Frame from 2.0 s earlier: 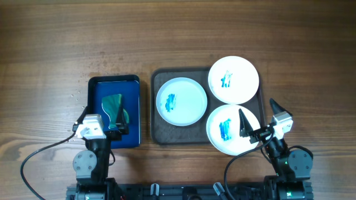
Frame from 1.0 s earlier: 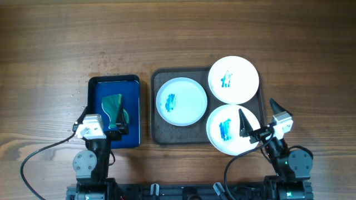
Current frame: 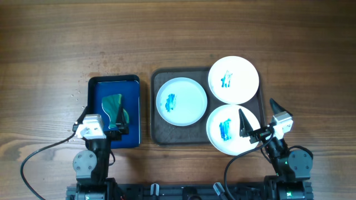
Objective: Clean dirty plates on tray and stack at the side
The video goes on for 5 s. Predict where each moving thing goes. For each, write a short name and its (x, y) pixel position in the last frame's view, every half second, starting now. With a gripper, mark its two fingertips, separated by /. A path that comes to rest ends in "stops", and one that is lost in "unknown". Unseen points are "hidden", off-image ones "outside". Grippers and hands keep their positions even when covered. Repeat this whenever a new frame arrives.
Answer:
robot's left gripper: (89, 108)/(119, 106) (94, 112)/(122, 110) (94, 98)/(123, 92) (104, 106)/(129, 93) (104, 105)/(129, 93) (104, 105)/(129, 92) (102, 104)/(122, 95) (97, 107)/(120, 98) (102, 105)/(118, 98) (103, 104)/(117, 99) (110, 103)/(110, 103)
robot's right gripper: (240, 110)/(269, 100) (240, 110)/(269, 100) (240, 110)/(269, 100) (240, 110)/(269, 100) (238, 112)/(266, 101) (230, 97)/(253, 88) (197, 107)/(214, 103) (200, 101)/(219, 102) (202, 102)/(218, 102) (195, 105)/(205, 106) (200, 106)/(200, 106)

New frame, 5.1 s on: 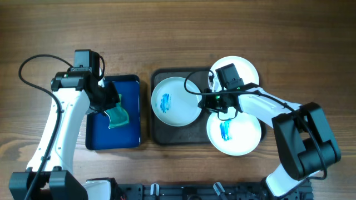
green sponge: (115, 111) (115, 111) (115, 111) (117, 111) (119, 108) (111, 103) (102, 93) (103, 94) (103, 94) (126, 107) (123, 101)
robot's left gripper: (107, 106)/(114, 103) (106, 115)/(121, 109) (112, 115)/(126, 109) (119, 110)/(119, 110) (121, 111)/(121, 111) (107, 103)/(107, 103) (106, 103)/(106, 103) (106, 103)/(106, 103) (111, 103)/(111, 102) (135, 103)/(135, 103) (107, 104)/(107, 104)

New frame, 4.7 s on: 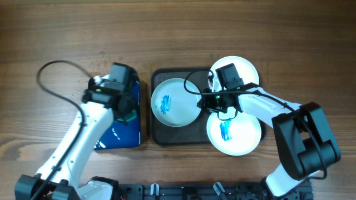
pale blue plate: (176, 103) (176, 103) (176, 103) (176, 102) (177, 102) (177, 102) (177, 103) (177, 108) (178, 110) (181, 110) (183, 109)
green sponge: (126, 107) (122, 98) (136, 100) (150, 103) (164, 106) (167, 103) (169, 98) (166, 106) (176, 111) (181, 112) (183, 112)
robot's left gripper: (121, 107)/(121, 107) (121, 97)/(121, 97) (168, 102)/(168, 102) (171, 104)/(171, 104) (160, 107)/(160, 107) (188, 108)/(188, 108) (166, 97)/(166, 97) (161, 111)/(161, 111) (182, 114)/(182, 114) (185, 113)/(185, 113) (185, 112)/(185, 112)
robot's right gripper: (198, 106)/(200, 106) (198, 106)/(200, 106) (199, 106)/(199, 106) (199, 107)/(199, 107) (199, 106)/(199, 106) (200, 107)/(200, 107) (200, 107)/(200, 107) (200, 108)/(200, 108) (201, 108)/(201, 109) (207, 107)/(207, 107) (206, 102)/(213, 102)

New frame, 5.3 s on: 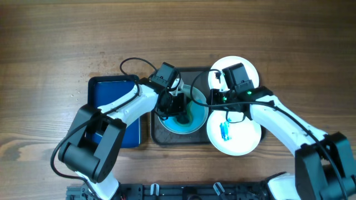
pale blue plate: (183, 109) (183, 109) (183, 109) (181, 108) (181, 105) (186, 103) (191, 103) (190, 102) (188, 98) (188, 88) (191, 83)
green sponge: (183, 112) (183, 112) (183, 111) (182, 110) (179, 109) (174, 105) (163, 99) (139, 103) (119, 110) (121, 115) (121, 115)
robot's left gripper: (185, 112)/(185, 112) (185, 112)/(185, 112) (185, 112)/(185, 112) (184, 111)/(184, 111) (182, 108)/(182, 108) (171, 110)/(171, 110) (169, 99)/(169, 99) (129, 103)/(129, 103) (116, 108)/(117, 107) (107, 116)/(129, 101) (87, 103)/(112, 87)
robot's right gripper: (208, 102)/(212, 102) (206, 104)/(210, 104) (202, 101)/(206, 101) (203, 102)/(203, 102) (203, 102)/(203, 102) (212, 102)/(213, 102) (216, 101)/(217, 101) (212, 98)/(212, 98) (211, 93)/(211, 93) (213, 81)/(213, 81) (216, 76)/(217, 76)

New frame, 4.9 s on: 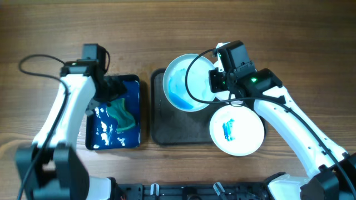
pale blue plate: (191, 83) (192, 85) (171, 86) (149, 87) (126, 87) (109, 87) (110, 88) (111, 87) (112, 87) (104, 75) (104, 79)
robot's left gripper: (95, 109)/(119, 94) (52, 105)/(80, 82) (31, 119)/(61, 93) (17, 141)/(43, 107) (7, 163)/(32, 126) (7, 164)/(32, 127) stops
robot's right gripper: (216, 76)/(216, 76) (218, 78)/(218, 78) (196, 75)/(196, 75) (163, 82)/(163, 82) (141, 78)/(141, 78) (129, 69)/(129, 68) (112, 80)/(113, 79) (108, 75)/(108, 75) (109, 75)/(109, 75) (102, 61)/(103, 61) (93, 78)/(93, 78)

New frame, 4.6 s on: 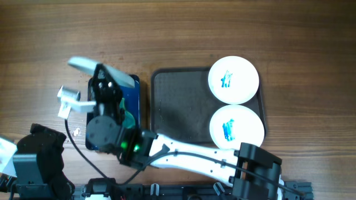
pale blue plate: (102, 72) (104, 80) (107, 88) (110, 96) (116, 101) (160, 62) (244, 43) (287, 49) (294, 63) (298, 72) (298, 72)
robot's left gripper: (10, 164)/(35, 127) (10, 164)/(35, 127) (10, 164)/(35, 127) (10, 164)/(35, 127) (10, 164)/(35, 127) (15, 160)/(40, 125) (40, 147)/(63, 117) (56, 142)/(78, 115) (58, 142)/(80, 114) (61, 141)/(83, 114) (63, 142)/(86, 116)
robot's right gripper: (99, 66)/(99, 66) (92, 80)/(92, 80) (91, 81)/(91, 81) (120, 83)/(120, 83) (136, 87)/(137, 87) (176, 50)/(176, 50) (275, 49)/(275, 49) (326, 79)/(326, 79) (311, 85)/(317, 94) (315, 50)/(327, 61) (252, 86)/(266, 92)

